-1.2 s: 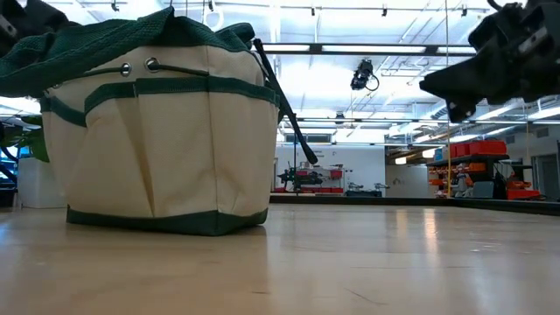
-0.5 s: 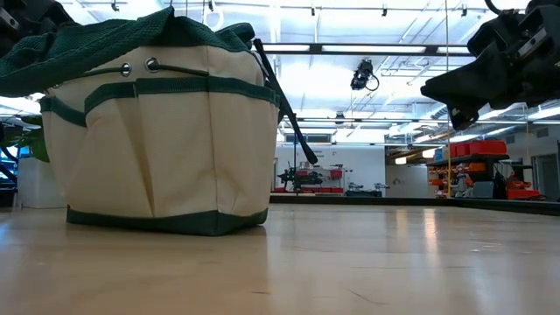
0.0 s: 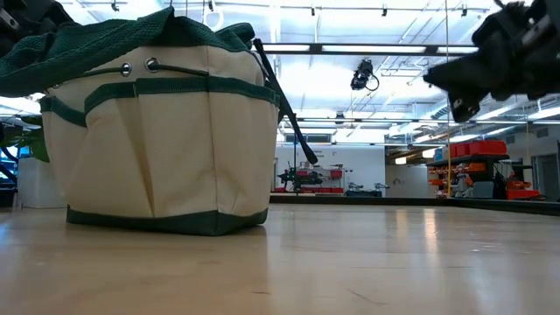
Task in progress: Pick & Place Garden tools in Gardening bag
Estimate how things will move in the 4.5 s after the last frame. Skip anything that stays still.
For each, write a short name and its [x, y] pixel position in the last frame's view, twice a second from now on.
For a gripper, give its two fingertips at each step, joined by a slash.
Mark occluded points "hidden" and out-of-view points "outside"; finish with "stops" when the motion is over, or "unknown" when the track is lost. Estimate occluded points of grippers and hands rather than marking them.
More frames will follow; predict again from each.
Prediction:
robot's left gripper: [134, 77]/[125, 66] [140, 82]/[134, 71] [154, 91]/[156, 82] [153, 94]/[158, 87] [153, 94]/[158, 88] [153, 84]/[157, 74] [143, 63]/[130, 49] stops
robot's right gripper: [427, 74]/[424, 79] [457, 1]/[452, 8] outside outside [489, 7]/[480, 14] stops

